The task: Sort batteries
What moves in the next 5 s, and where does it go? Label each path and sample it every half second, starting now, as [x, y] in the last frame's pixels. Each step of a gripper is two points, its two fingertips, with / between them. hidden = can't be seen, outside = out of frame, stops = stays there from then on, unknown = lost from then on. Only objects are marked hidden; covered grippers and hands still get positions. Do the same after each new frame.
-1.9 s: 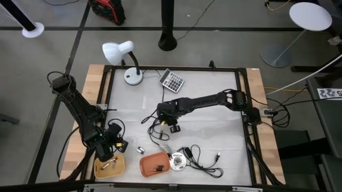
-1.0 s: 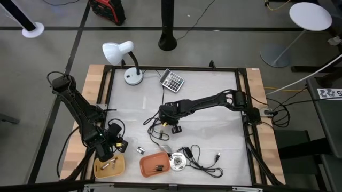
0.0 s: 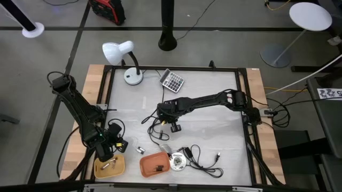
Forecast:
robot's left gripper: [123, 141]/[125, 142] [123, 140]/[125, 142] [123, 140]/[125, 141] [123, 140]/[125, 141] [123, 140]/[125, 141] [120, 137]/[122, 137] [114, 137]/[117, 138] stops
robot's right gripper: [168, 120]/[168, 120] [167, 124]/[166, 120] [166, 124]/[165, 120] [166, 122]/[166, 122] [165, 122]/[165, 122] [162, 134]/[162, 134] [160, 149]/[160, 149] [160, 157]/[160, 157] [161, 159]/[159, 156] [163, 153]/[160, 149] [171, 135]/[168, 131]

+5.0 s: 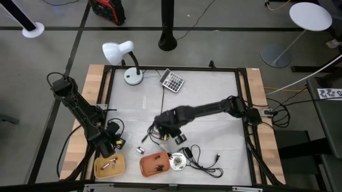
silver battery: hidden hidden [122, 143] hidden hidden [114, 171] [111, 171] stops
robot's left gripper: [116, 137]/[119, 138] [117, 138]/[118, 139] [119, 145]/[120, 146] [122, 161]/[123, 162] [110, 172]/[111, 172] [112, 169]/[114, 170] [116, 171]/[117, 173] [129, 158]/[128, 161] [133, 144]/[133, 147] [137, 148]/[136, 151] [138, 147]/[137, 150]
robot's right gripper: [171, 134]/[168, 130] [172, 114]/[171, 110] [173, 103]/[172, 99] [175, 105]/[175, 101] [175, 105]/[174, 101] [175, 108]/[173, 104] [174, 108]/[173, 104] [166, 110]/[165, 106] [154, 127]/[153, 122] [157, 143]/[155, 138] [160, 142]/[160, 137]

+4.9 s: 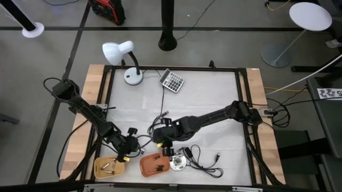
silver battery: [139, 151] [139, 151] [139, 151] [139, 151] [139, 151] [139, 151] [139, 151] [133, 153] [119, 159] [112, 165] [114, 165]
robot's left gripper: [138, 148]/[136, 151] [138, 147]/[136, 150] [138, 148]/[136, 151] [138, 149]/[137, 153] [138, 151]/[137, 154] [138, 152]/[137, 155] [138, 153]/[137, 154] [134, 150]/[133, 151] [115, 159]/[115, 161] [108, 164]/[107, 166] [110, 163]/[110, 164]
robot's right gripper: [159, 142]/[159, 137] [160, 142]/[160, 137] [160, 142]/[160, 137] [160, 142]/[160, 137] [160, 142]/[160, 137] [160, 142]/[160, 137] [160, 142]/[160, 137] [161, 142]/[161, 137] [163, 130]/[163, 125] [164, 115]/[165, 111] [164, 115]/[164, 111]

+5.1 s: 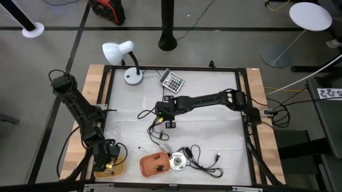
robot's left gripper: [110, 162]/[110, 164] [111, 161]/[109, 166] [111, 161]/[109, 166] [112, 160]/[110, 166] [112, 160]/[110, 166] [112, 160]/[110, 166] [111, 161]/[110, 166] [107, 166]/[105, 171] [122, 162]/[120, 167] [142, 147]/[141, 152] [143, 146]/[142, 151]
robot's right gripper: [165, 115]/[165, 111] [165, 114]/[165, 110] [165, 115]/[164, 111] [165, 115]/[165, 113] [164, 116]/[164, 115] [162, 116]/[162, 116] [154, 144]/[153, 143] [156, 162]/[156, 161] [156, 166]/[154, 161] [158, 165]/[156, 160] [160, 164]/[158, 159]

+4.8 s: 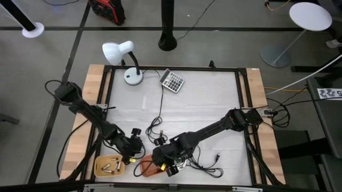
silver battery: [142, 149] [142, 149] [141, 149] [140, 149] hidden [119, 159] [111, 165] [106, 167] [105, 166] hidden hidden
robot's left gripper: [143, 147]/[141, 152] [143, 146]/[142, 150] [141, 149]/[141, 149] [140, 150]/[140, 150] [130, 152]/[130, 153] [117, 162]/[117, 163] [111, 166]/[111, 166] [104, 168]/[104, 169] [104, 166]/[104, 167] [106, 166]/[106, 166] [110, 164]/[110, 165]
robot's right gripper: [159, 165]/[157, 159] [160, 163]/[158, 157] [161, 163]/[159, 157] [164, 157]/[162, 152] [168, 132]/[166, 127] [163, 130]/[160, 126] [162, 134]/[159, 130] [161, 137]/[158, 133] stops

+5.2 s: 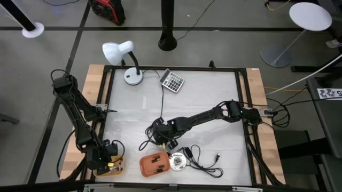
silver battery: [113, 171] [113, 171] [116, 168] [119, 165] [121, 162] hidden hidden [120, 159] [120, 159] hidden hidden
silver battery: [121, 166] [121, 166] [124, 163] [126, 161] [128, 158] [128, 158] [128, 158] [129, 157] [129, 157] hidden hidden
yellow tray: [108, 165] [108, 165] [111, 163] [113, 160] [115, 158] stops
robot's left gripper: [111, 162]/[111, 165] [112, 162]/[111, 166] [114, 160]/[114, 164] [118, 158]/[117, 162] [131, 147]/[131, 151] [135, 143]/[134, 148] [137, 147]/[137, 152] [140, 140]/[140, 145] [148, 107]/[148, 111] [146, 71]/[149, 75] [132, 81]/[134, 83]
robot's right gripper: [162, 138]/[159, 134] [162, 138]/[161, 136] [162, 137]/[162, 136] [164, 134]/[163, 133] [167, 136]/[167, 136] [154, 161]/[154, 160] [155, 164]/[154, 161] [162, 157]/[160, 151] [182, 103]/[181, 97] [203, 69]/[205, 63] [213, 51]/[216, 46]

